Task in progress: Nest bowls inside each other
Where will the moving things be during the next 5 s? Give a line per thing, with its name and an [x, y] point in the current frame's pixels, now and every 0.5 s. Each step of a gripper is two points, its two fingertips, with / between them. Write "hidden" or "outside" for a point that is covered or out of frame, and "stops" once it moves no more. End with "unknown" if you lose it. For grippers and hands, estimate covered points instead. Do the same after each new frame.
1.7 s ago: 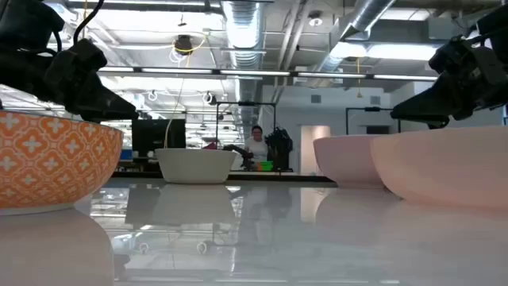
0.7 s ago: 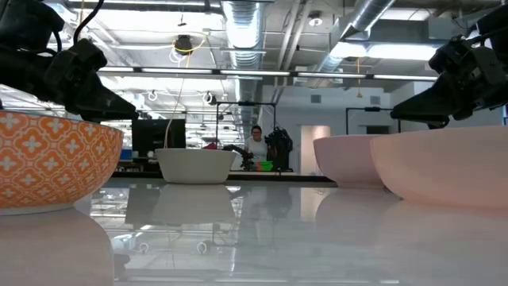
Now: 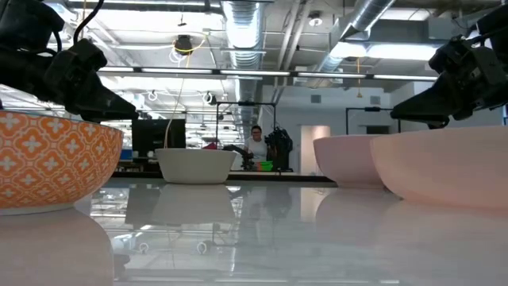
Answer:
light peach bowl: [459, 166] [459, 166] [459, 166] [459, 166] [459, 166] [459, 166] [459, 166] [457, 165] [422, 151] [378, 134] [356, 128]
right gripper: [391, 116]/[394, 109] [391, 116]/[394, 109] [388, 106]/[391, 98] [385, 75]/[388, 66] [380, 62]/[382, 51] [403, 98]/[408, 89] [444, 149]/[456, 143] [437, 175]/[447, 168] [417, 155]/[425, 151] [394, 127]/[400, 125] [381, 116]/[386, 114]

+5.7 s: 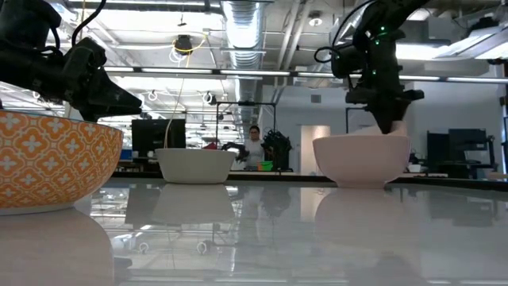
right gripper: [385, 133]/[389, 132] [380, 121]/[392, 120] [384, 107]/[391, 105] [385, 127]/[391, 124] [384, 139]/[390, 136] [383, 140]/[389, 138] [383, 141]/[389, 138] [385, 150]/[391, 147] [376, 144]/[383, 141] [270, 109]/[276, 105] [211, 123]/[216, 119]

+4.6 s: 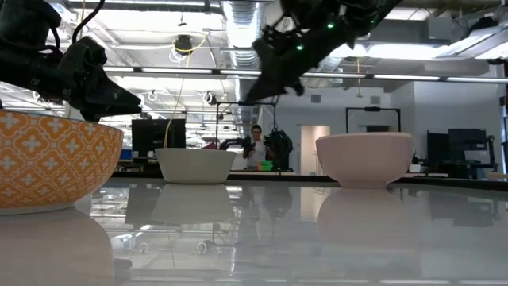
white bowl: [195, 165] [195, 165] [202, 162] [216, 146] [272, 91] [353, 97] [363, 120] [363, 123] [363, 128] [365, 129] [370, 123]
right gripper: [245, 102]/[250, 97] [202, 128]/[208, 124] [201, 152]/[205, 147] [207, 156]/[211, 151] [260, 100]/[263, 95] [339, 106]/[342, 102] [350, 130]/[352, 126] [349, 133]/[352, 128] [347, 134]/[351, 132] [349, 129]/[354, 130] [357, 125]/[360, 122]

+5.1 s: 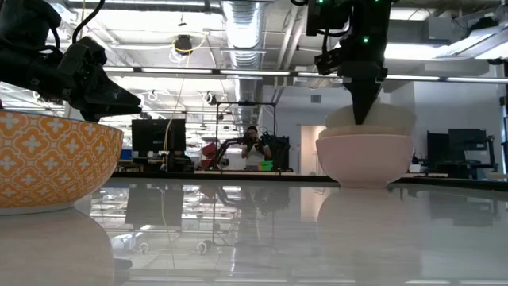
white bowl: [371, 122] [366, 122] [364, 140] stops
right gripper: [358, 124]/[361, 120] [352, 118]/[356, 114] [335, 95]/[341, 95] [314, 120]/[319, 118] [310, 133]/[316, 131] [252, 87]/[247, 77] [338, 80]/[338, 71] [370, 65]/[372, 56] [180, 55]/[186, 47] [55, 108]/[62, 93] [54, 166]/[45, 141]

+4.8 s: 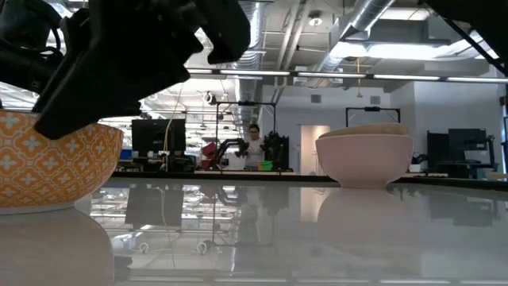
orange patterned bowl: [38, 161] [37, 161] [49, 110] [254, 71] [347, 76] [367, 123] [367, 145] [362, 138] [360, 145] hidden hidden
right gripper: [48, 138]/[35, 113] [63, 207]/[60, 183] [49, 148]/[54, 129] [267, 83]/[269, 75] [346, 85]/[349, 79] [360, 132]/[364, 127] [364, 154]/[367, 149] [358, 148]/[361, 143] [360, 153]/[363, 148] [358, 149]/[362, 144] [358, 130]/[363, 126]

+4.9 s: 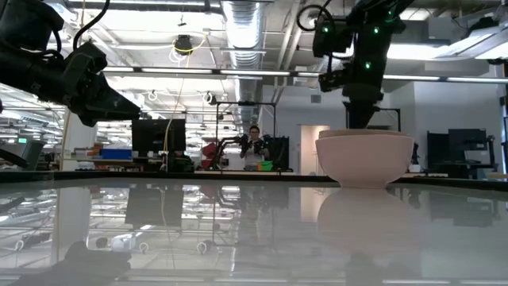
small green bowl: hidden hidden hidden hidden hidden hidden hidden hidden [345, 99] [356, 117] [361, 132]
right gripper: [353, 137]/[358, 133] [377, 100]/[382, 95] [438, 55]/[444, 50] outside outside outside outside outside [358, 104]/[363, 102] [371, 122]/[375, 120] [375, 134]/[381, 132]

